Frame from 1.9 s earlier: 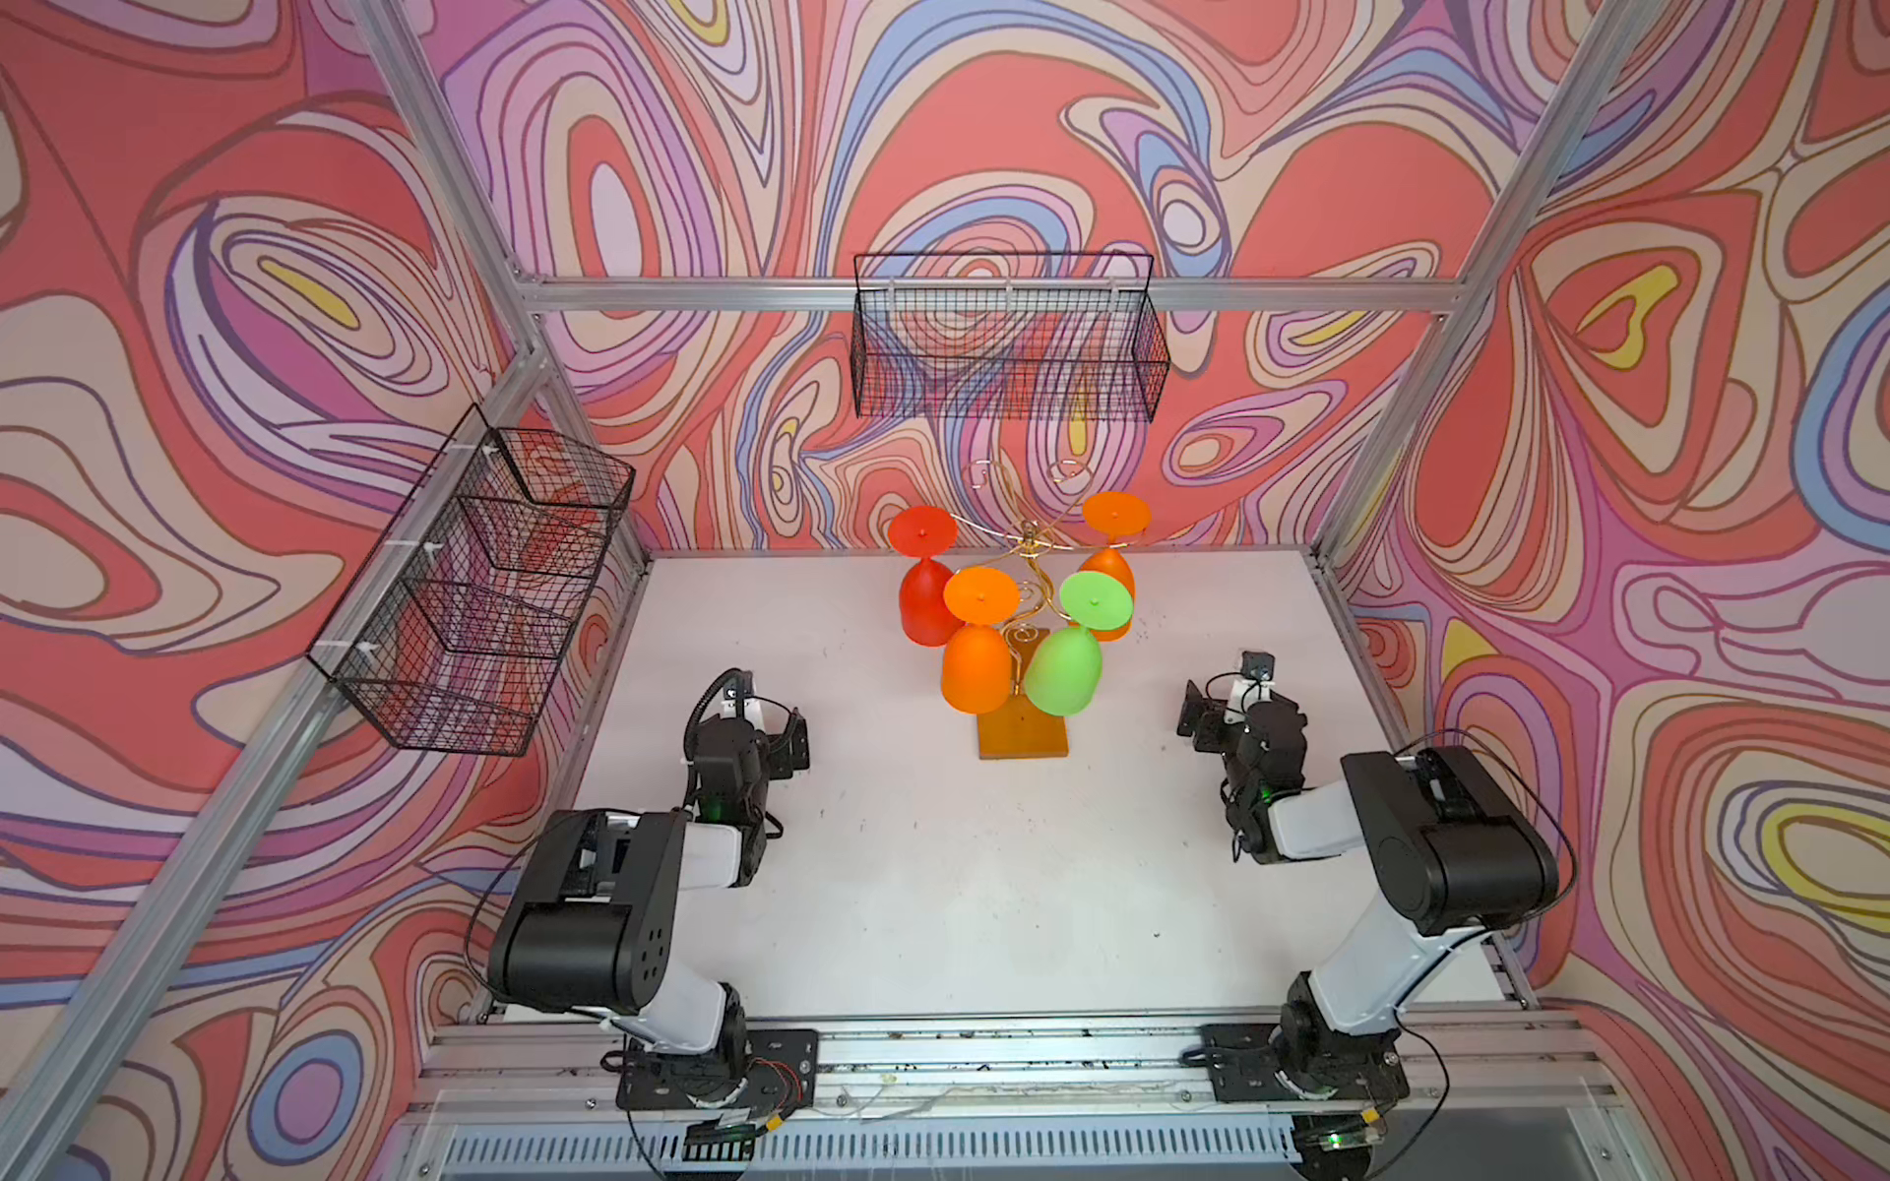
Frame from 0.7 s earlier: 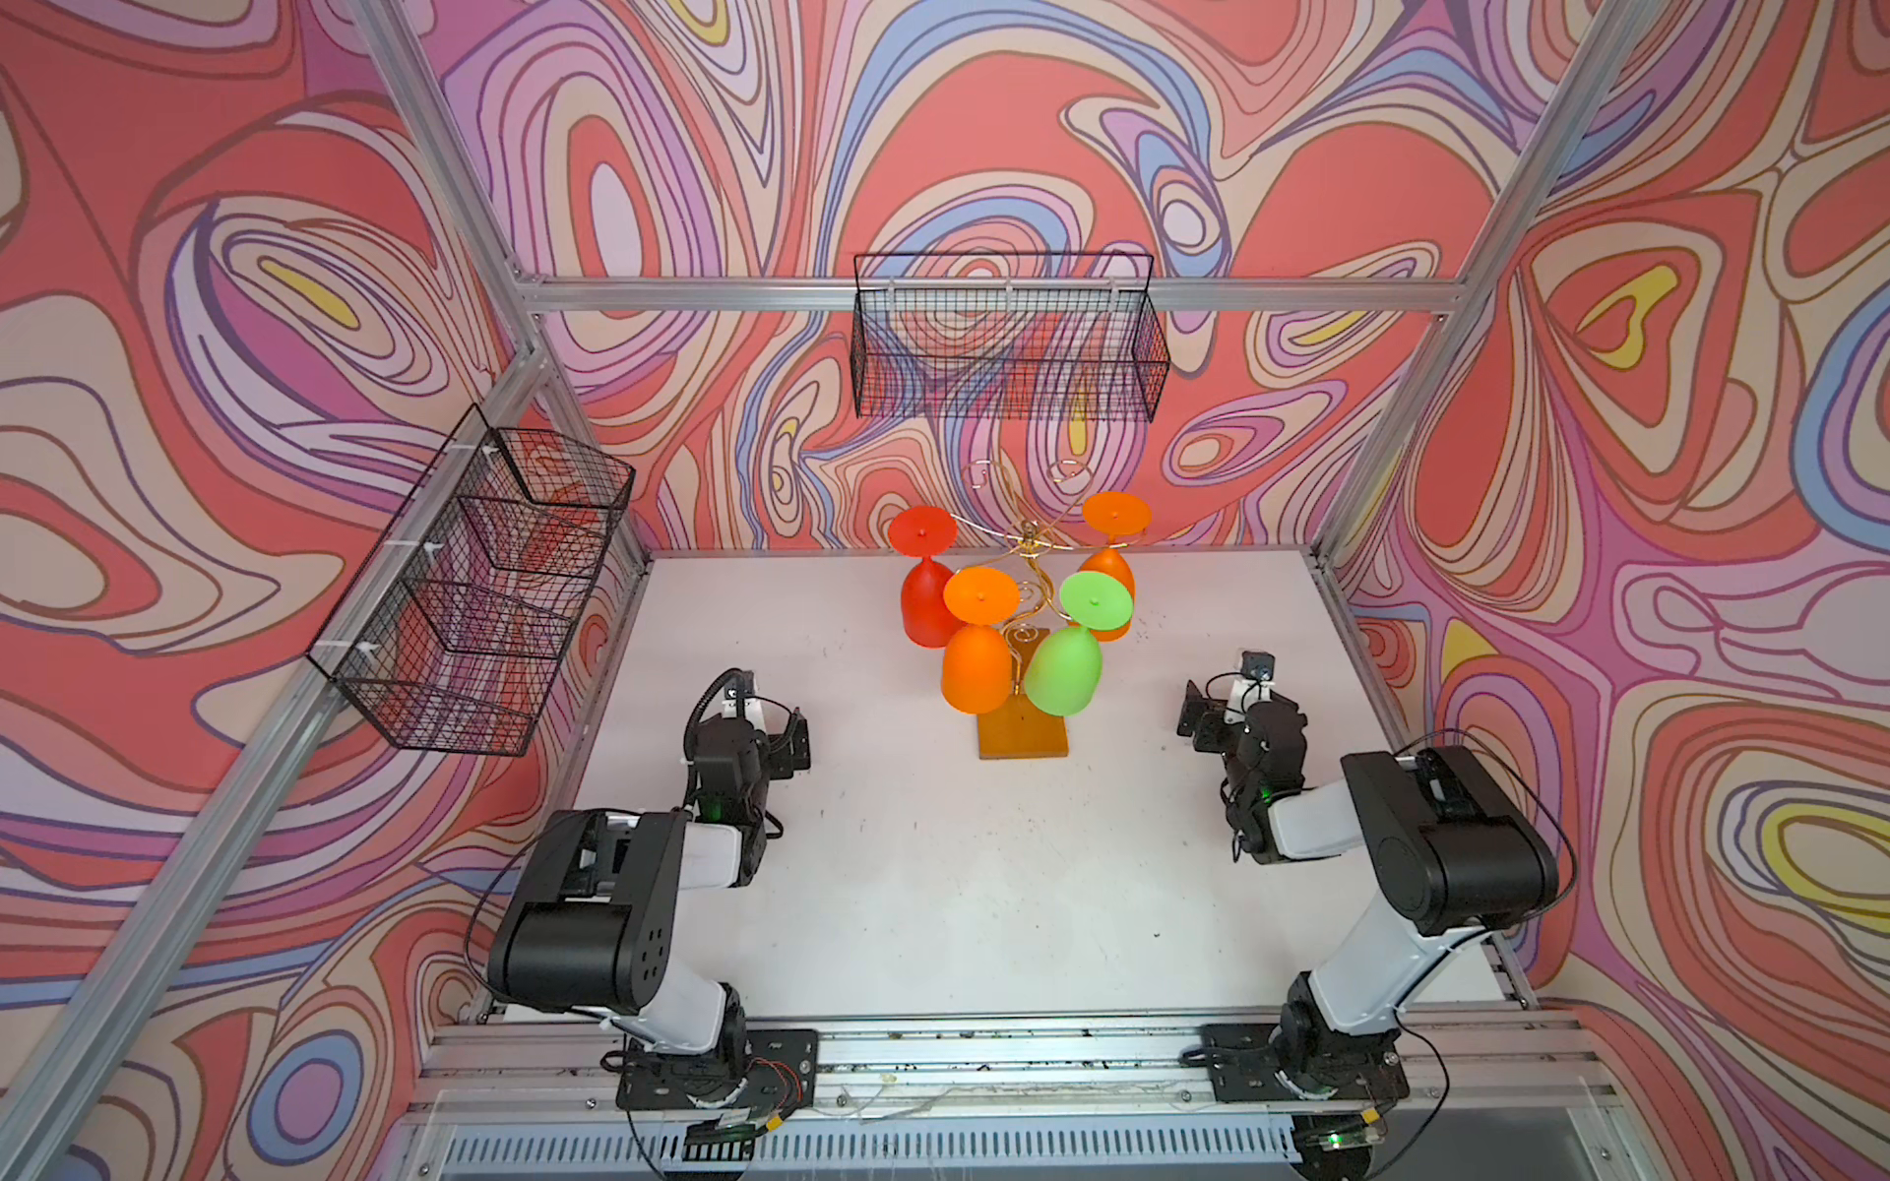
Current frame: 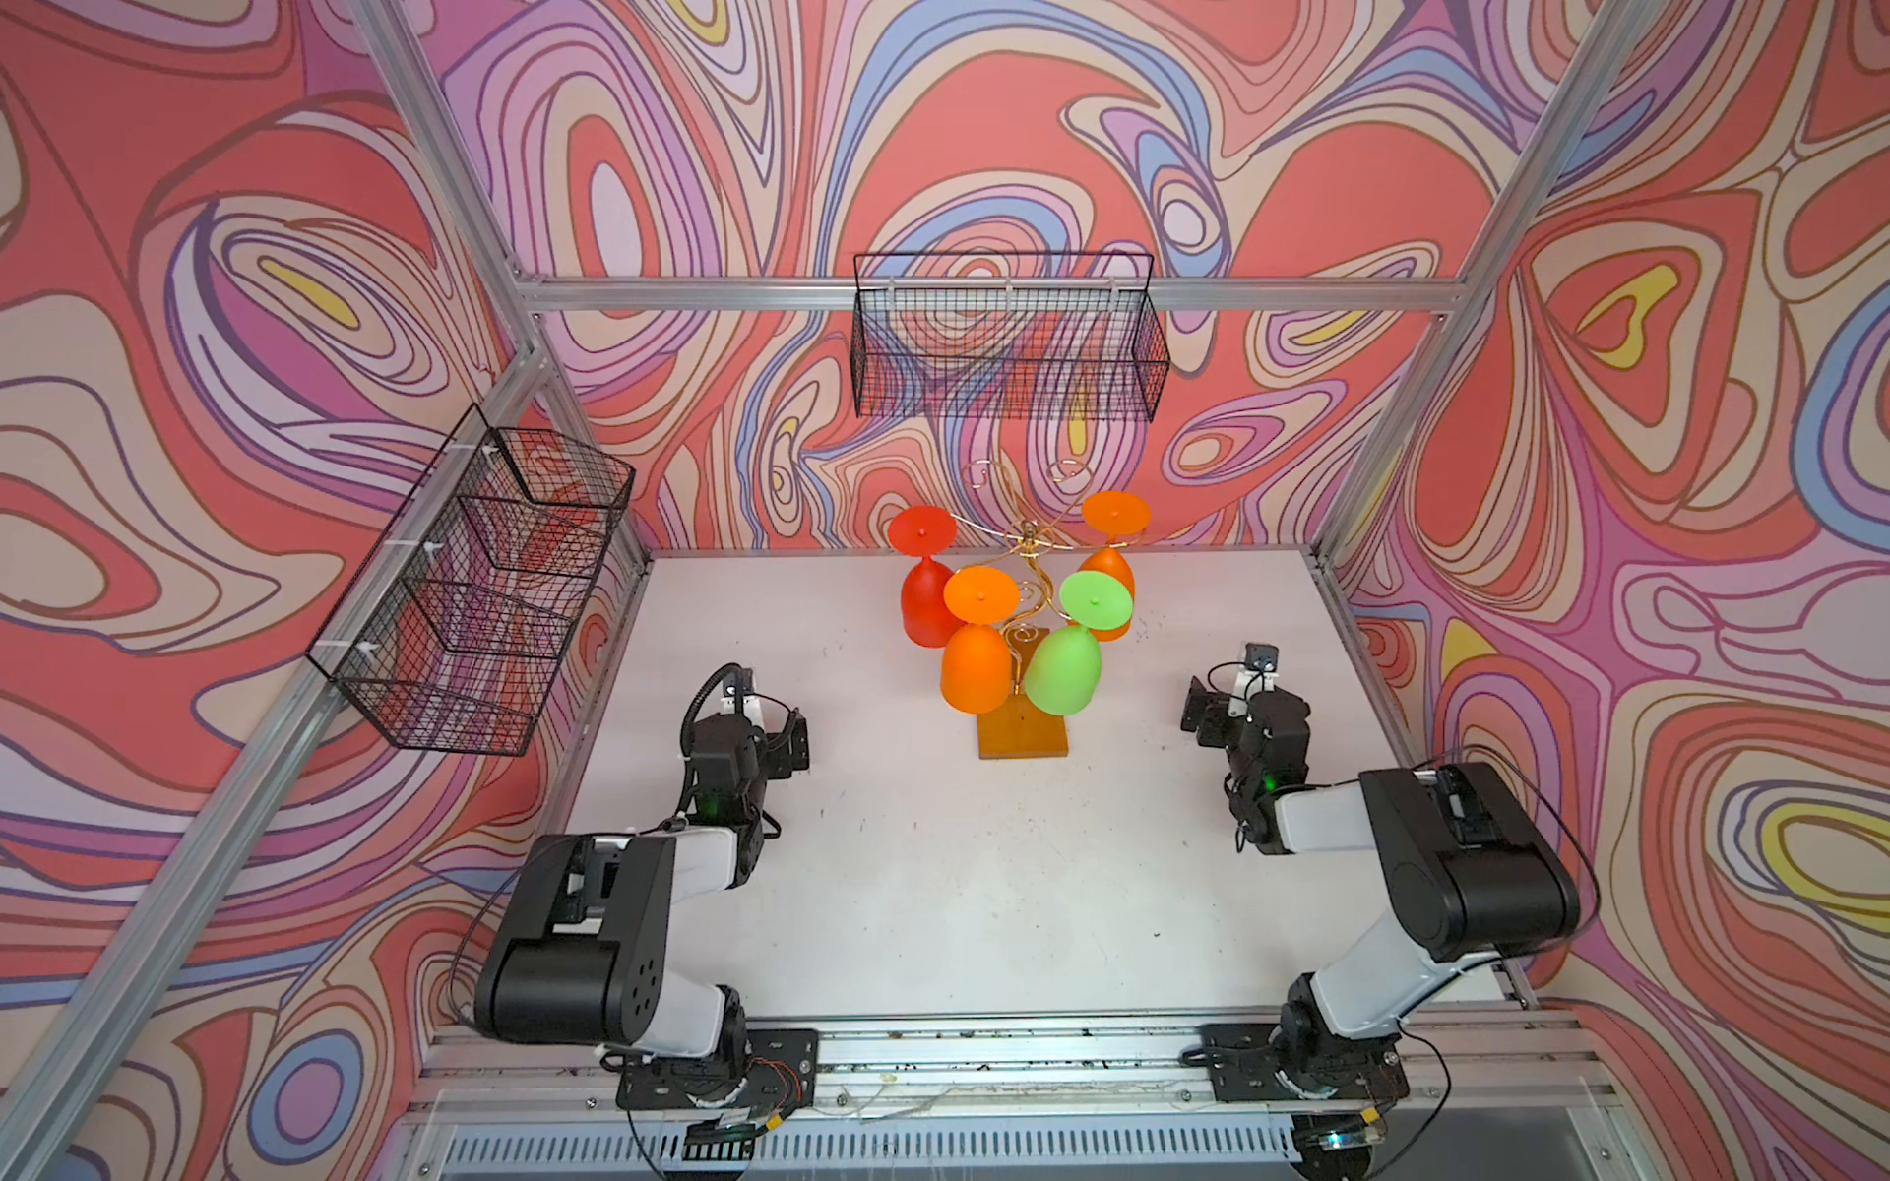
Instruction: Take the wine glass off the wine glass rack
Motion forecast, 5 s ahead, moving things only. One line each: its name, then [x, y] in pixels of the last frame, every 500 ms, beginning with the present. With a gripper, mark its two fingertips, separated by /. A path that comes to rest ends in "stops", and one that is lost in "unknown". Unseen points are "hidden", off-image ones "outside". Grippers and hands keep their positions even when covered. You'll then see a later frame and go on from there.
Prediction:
robot's left gripper: [720, 715]/[793, 712] [709, 619]/[788, 612] [722, 608]/[796, 598] [746, 620]/[816, 613] stops
robot's right gripper: [1193, 680]/[1261, 686] [1219, 609]/[1290, 623] [1247, 574]/[1303, 599] [1206, 511]/[1231, 544] [1177, 498]/[1182, 526] [1169, 498]/[1174, 521] [1158, 494]/[1162, 512] [1144, 494]/[1147, 511] [1135, 489]/[1137, 501] stops

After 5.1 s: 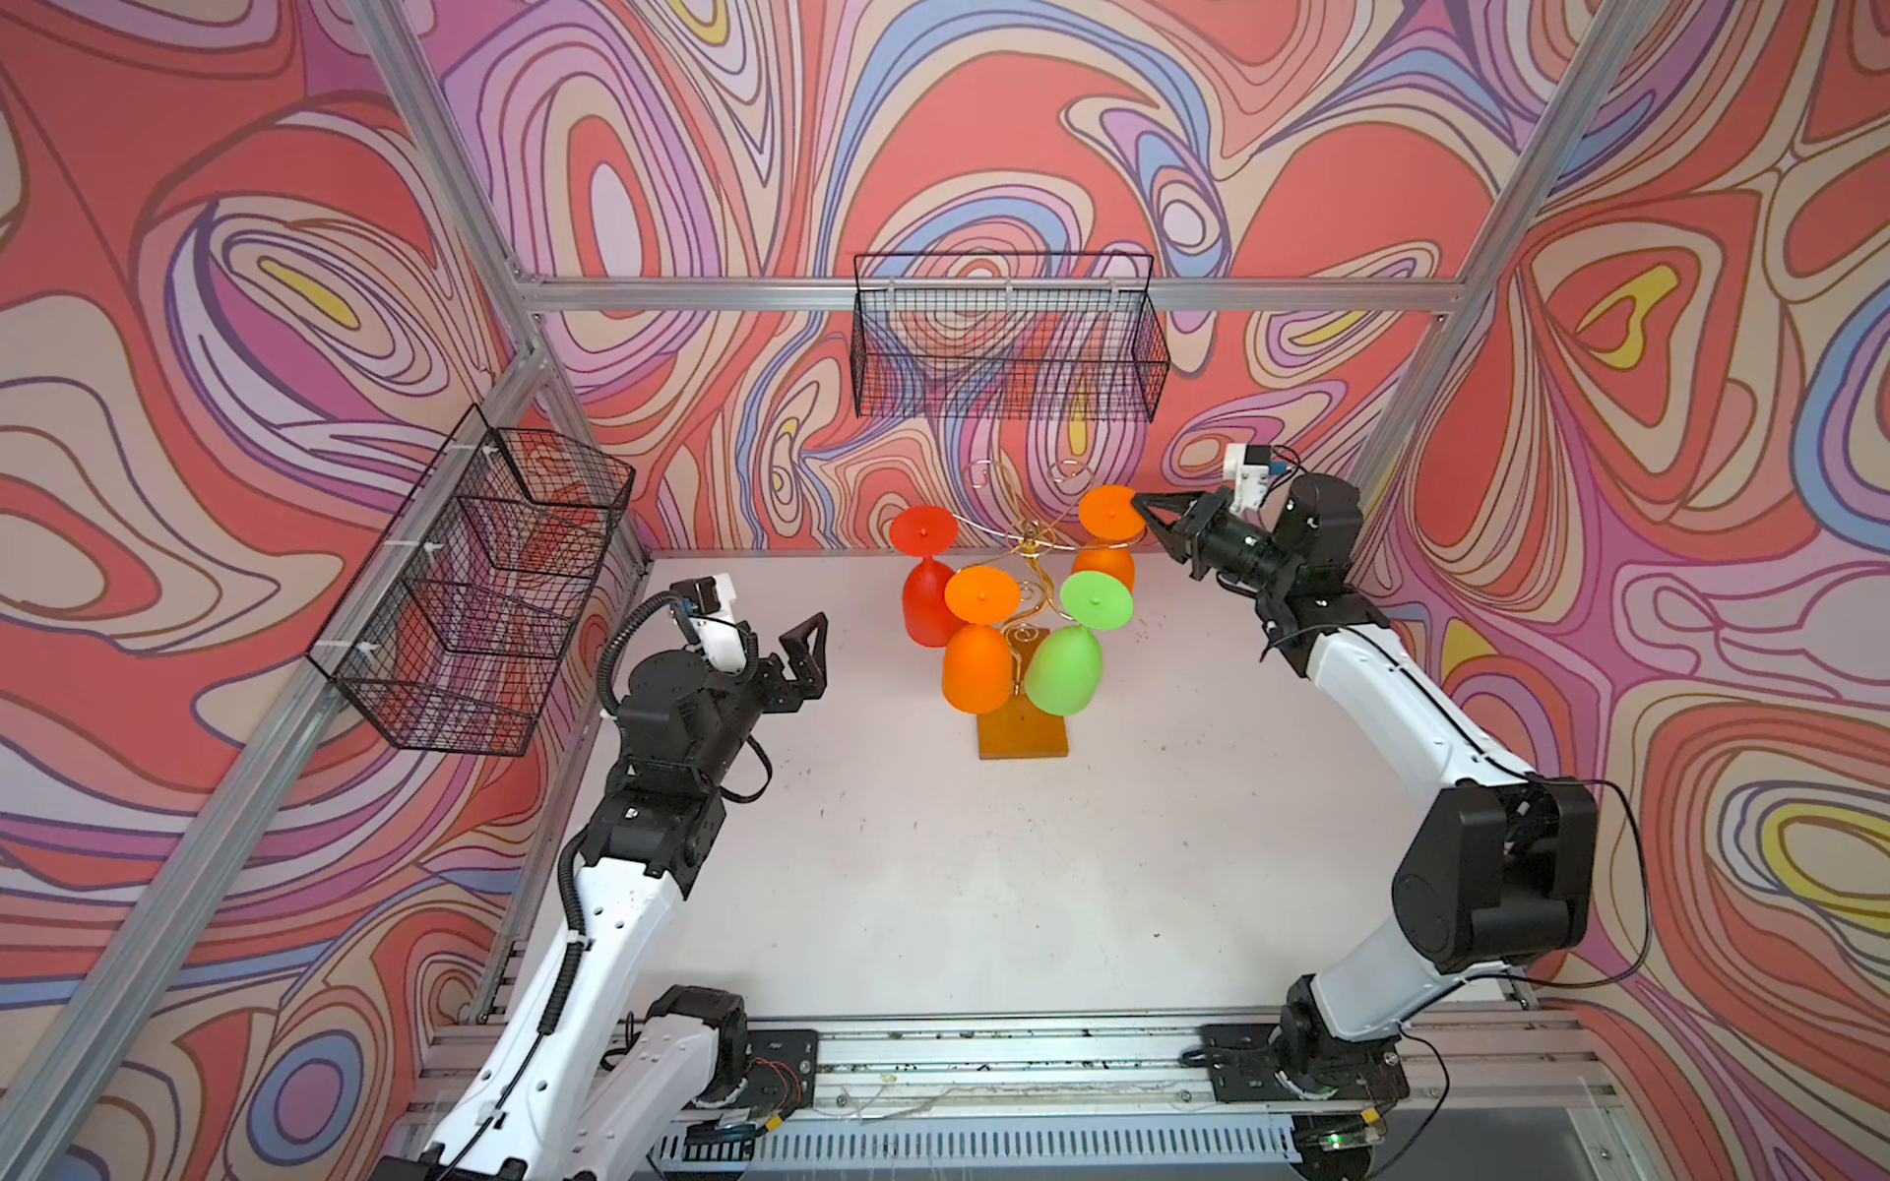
orange wine glass: [1105, 558] [1105, 558] [1111, 560] [1123, 566] [1115, 562] [1106, 558] [1095, 552] [1094, 529] [1108, 514] [1143, 514] [1199, 477]
robot's right gripper: [1134, 500]/[1134, 500] [1134, 500]/[1134, 500] [1139, 503]/[1139, 503] [1154, 507]/[1154, 507] [1153, 513]/[1153, 513] [1141, 498]/[1141, 498] [1134, 493]/[1134, 493] [1133, 471]/[1133, 471] [1141, 450]/[1141, 450] [1181, 450]/[1181, 450] [1241, 418]/[1241, 418]

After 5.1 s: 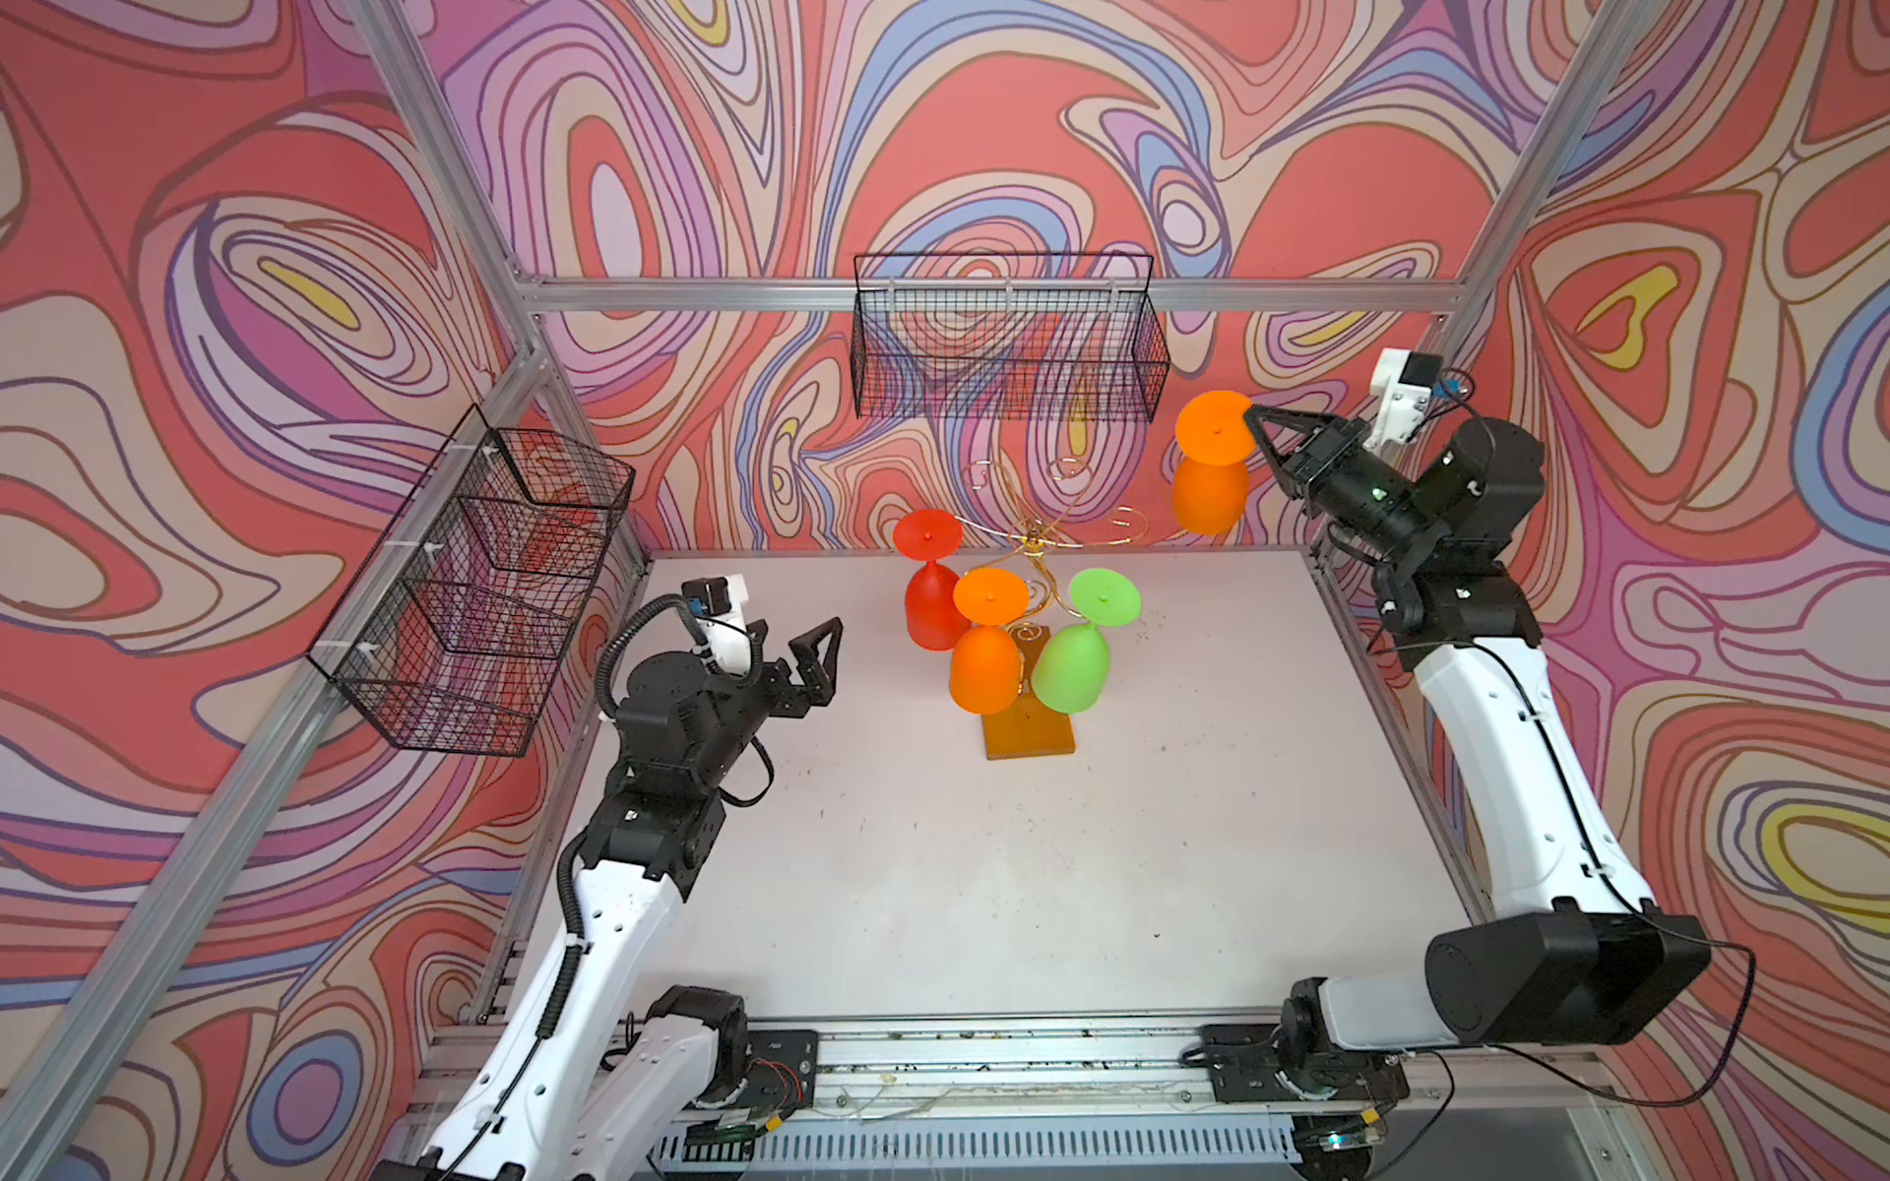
orange wine glass: [1211, 469] [1206, 405] [1160, 375] [1113, 388] [1099, 399] [1086, 410] [1070, 419] [1062, 432] [1044, 441] [1039, 488] [1052, 596]
robot's left gripper: [767, 623]/[836, 624] [846, 553]/[890, 589] [959, 479]/[956, 529] [1007, 448]/[998, 496] [1015, 427]/[1010, 466] [1017, 424]/[1012, 463] [1021, 437]/[1017, 462] [1018, 471]/[1018, 473] [1004, 487]/[1004, 489] [981, 510]/[981, 513] [1041, 647]/[1043, 650]
robot's right gripper: [1251, 410]/[1251, 410] [1277, 355]/[1277, 355] [1298, 322]/[1298, 322] [1242, 348]/[1242, 348] [1238, 362]/[1238, 362] [1213, 372]/[1213, 372] [1205, 374]/[1205, 374] [1194, 371]/[1192, 372] [1242, 372]/[1179, 383] [1256, 382]/[1246, 396] [1259, 474]/[1290, 491]

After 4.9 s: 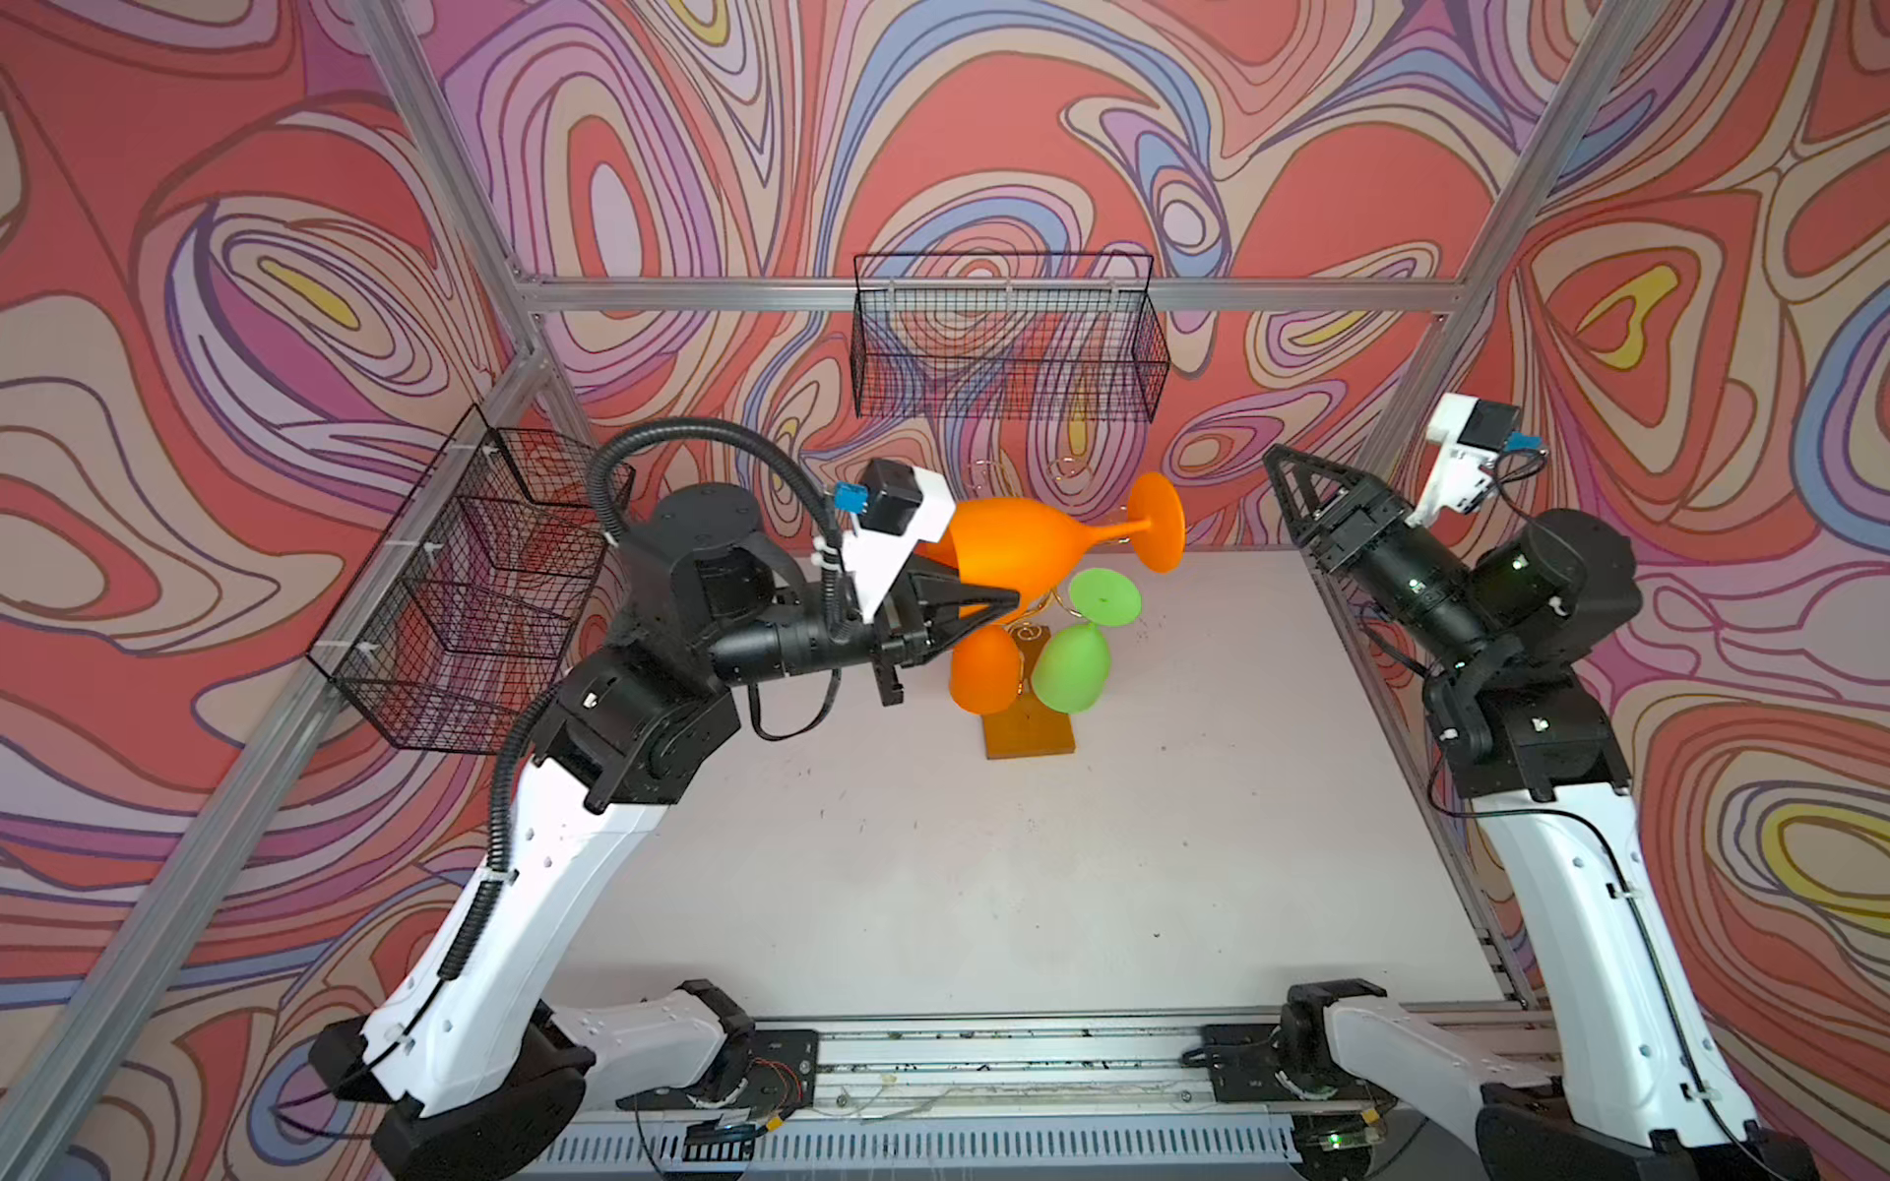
orange wine glass: [1043, 543] [1079, 734] [1093, 802] [1091, 818] stops
robot's left gripper: [1014, 595]/[1016, 598] [1055, 772]/[1056, 775] [1080, 832]/[1081, 835] [1094, 844]/[1095, 847] [1099, 841]/[1099, 844] [1100, 812]/[1108, 863] [1102, 770]/[1117, 852] [1063, 691]/[1093, 793] [878, 610]/[951, 682] [802, 579]/[891, 617] [799, 570]/[890, 604]
robot's right gripper: [1269, 452]/[1295, 465] [1275, 517]/[1321, 541] [1282, 536]/[1331, 561] [1284, 547]/[1336, 573] [1293, 550]/[1347, 577] [1293, 551]/[1347, 577] [1293, 551]/[1347, 577] [1289, 549]/[1340, 575] [1223, 561]/[1248, 582] [1172, 565]/[1178, 586] [1154, 570]/[1157, 588]

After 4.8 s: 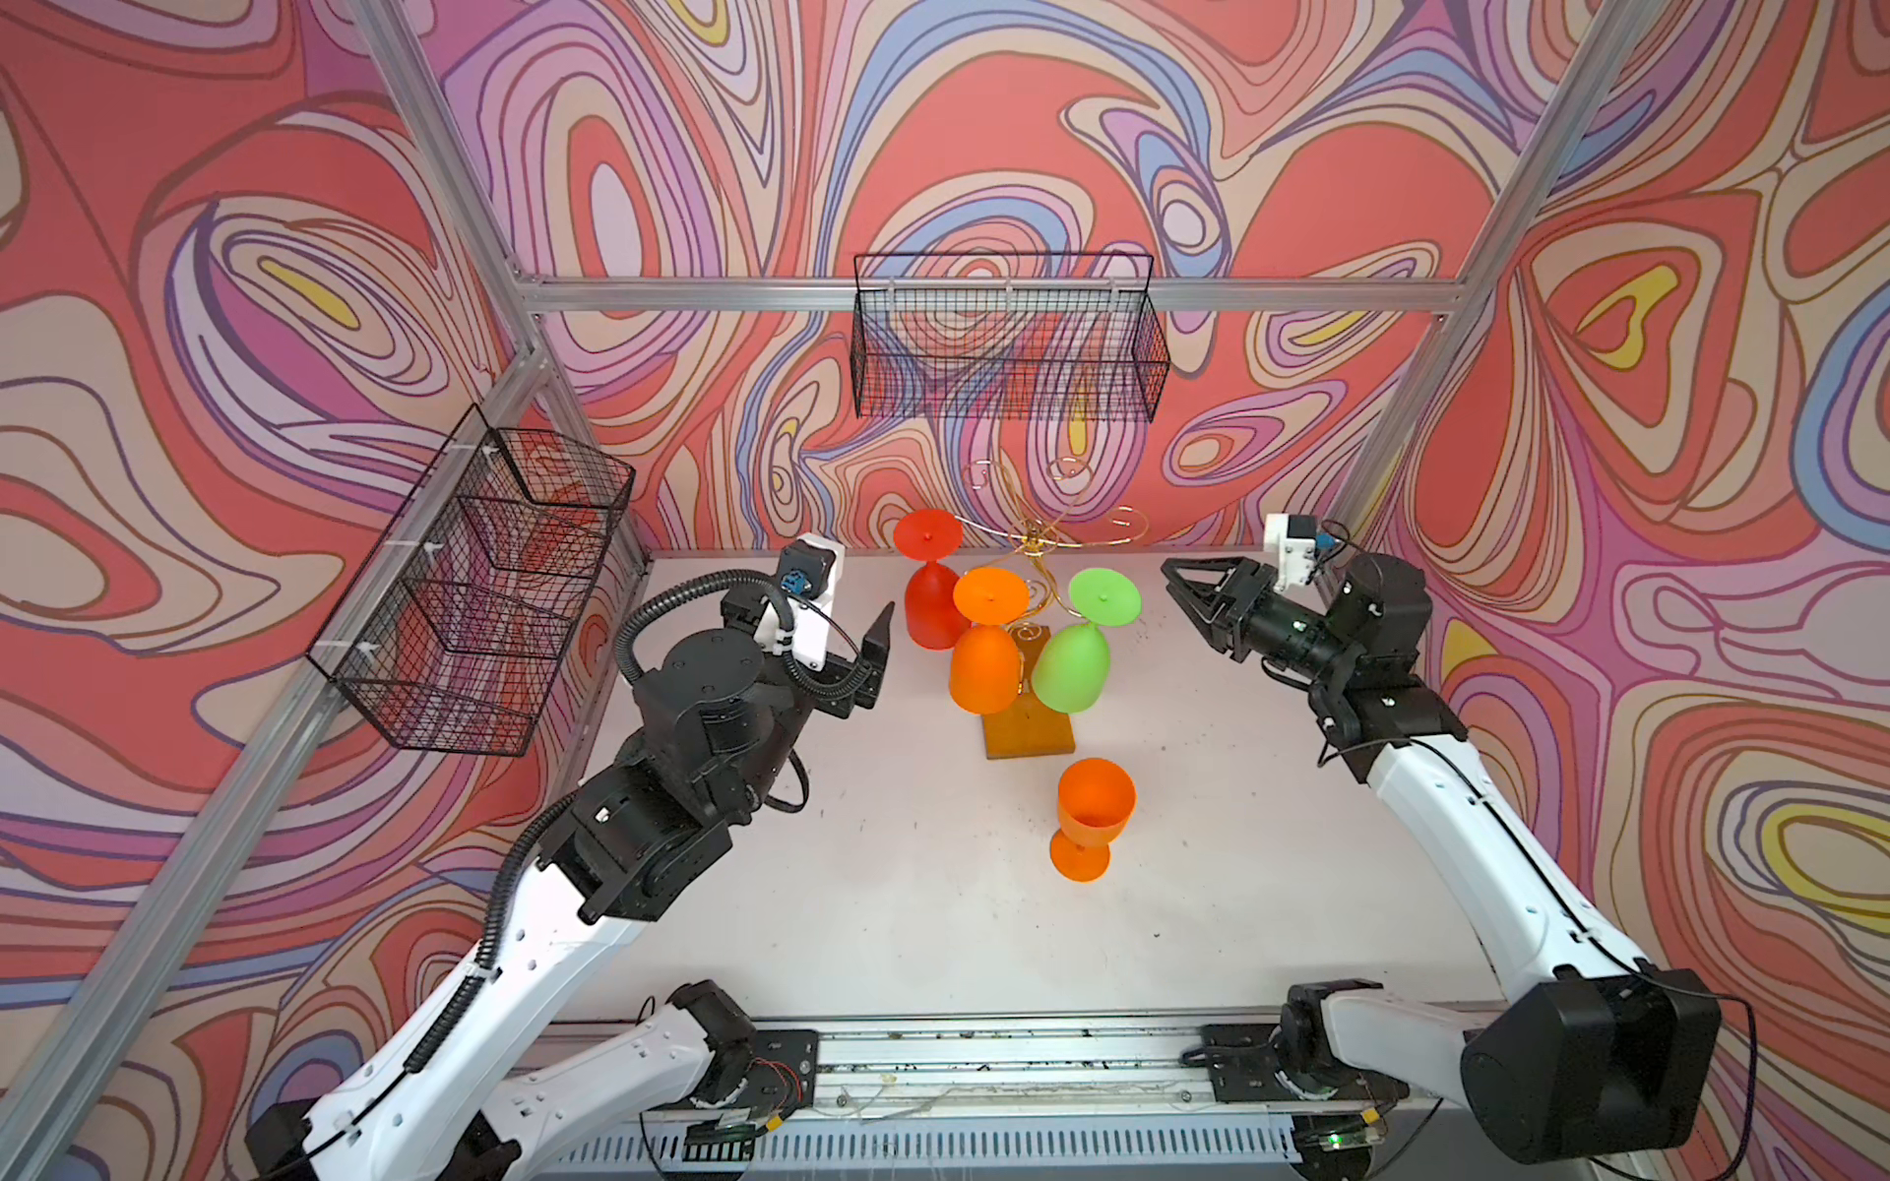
green wine glass: [1081, 647] [1081, 647] [1081, 647] [1081, 647] [1095, 635] [1099, 632] [1094, 634] [1089, 631] [1076, 627] [1064, 617] [1069, 594]
robot's right gripper: [1164, 564]/[1168, 583] [1137, 574]/[1140, 590] [1123, 579]/[1126, 591] [1121, 583]/[1123, 589] [1123, 582]/[1123, 582] [1123, 581]/[1123, 581] [1123, 579]/[1123, 579] [1123, 572]/[1123, 572] [1109, 570]/[1109, 570] [1097, 562]/[1097, 562] [1099, 536]/[1099, 536]

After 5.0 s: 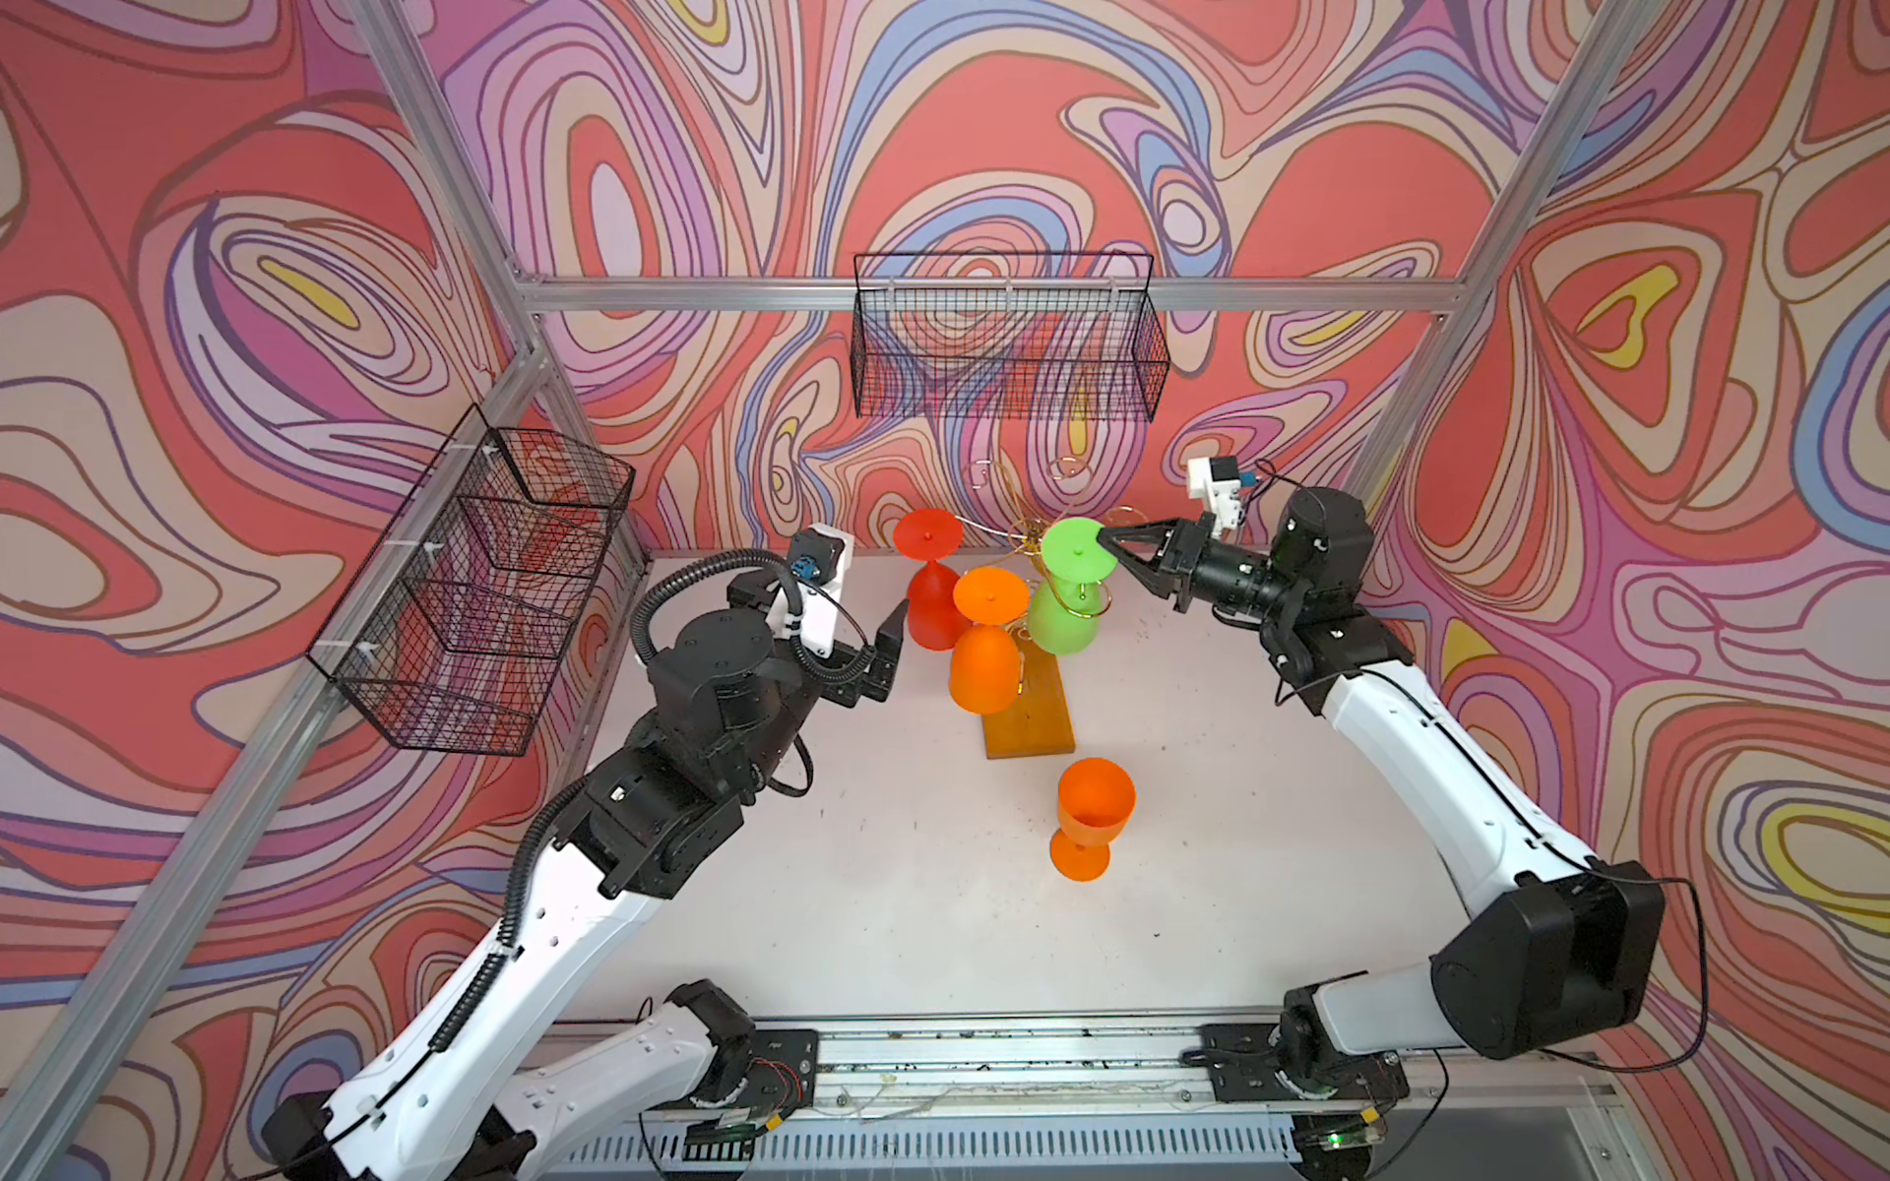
green wine glass: [1069, 593] [1103, 587] [1135, 578] [1153, 532] [1157, 445] [1145, 403] [1112, 412] [1090, 417] [1071, 420] [1058, 425] [1036, 430]
robot's left gripper: [800, 563]/[900, 601] [803, 564]/[901, 603] [805, 563]/[903, 604] [835, 565]/[928, 611] [932, 553]/[1007, 620] [948, 472]/[998, 532] [994, 402]/[993, 445] [1002, 411]/[991, 459] [1018, 427]/[1008, 459] [1014, 451]/[1013, 453] [1016, 461]/[1016, 463]
robot's right gripper: [1099, 536]/[1099, 536] [1131, 535]/[1131, 535] [1166, 536]/[1166, 536] [1210, 484]/[1210, 484] [1237, 407]/[1237, 407] [1269, 371]/[1269, 371] [1244, 384]/[1244, 384] [1210, 389]/[1210, 389] [1196, 389]/[1196, 389] [1198, 377]/[1198, 377] [1212, 389]/[1158, 402]

